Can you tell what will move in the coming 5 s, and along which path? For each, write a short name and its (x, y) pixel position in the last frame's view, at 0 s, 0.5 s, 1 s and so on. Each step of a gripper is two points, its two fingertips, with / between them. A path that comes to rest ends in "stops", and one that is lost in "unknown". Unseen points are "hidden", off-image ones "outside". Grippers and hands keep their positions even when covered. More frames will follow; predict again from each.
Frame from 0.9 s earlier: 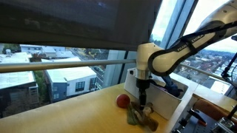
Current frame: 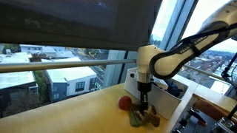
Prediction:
brown plush animal: (147, 114) (148, 104) (152, 72) (160, 56) (158, 61) (151, 76) (150, 79) stops
gripper: (143, 109)/(143, 111) (146, 101)/(146, 101) (152, 69)/(152, 69) (163, 48)/(163, 48) (162, 55)/(162, 55) (161, 57)/(161, 58) (160, 48)/(160, 51) (153, 56)/(154, 61) (143, 70)/(144, 77) (132, 79)/(133, 87) (125, 89)/(125, 98)

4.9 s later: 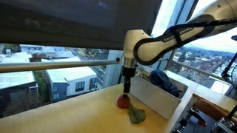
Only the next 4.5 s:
red plush radish with green leaves: (130, 108) (131, 109) (136, 93) (141, 76) (146, 59) (149, 67) (147, 72) (145, 73) stops
gripper: (126, 88)/(125, 97) (123, 96)/(122, 103) (122, 97)/(122, 99) (128, 67)/(128, 68) (145, 53)/(145, 53) (148, 61)/(147, 61) (150, 61)/(149, 63) (157, 52)/(154, 54) (160, 50)/(157, 52) (160, 50)/(157, 52)

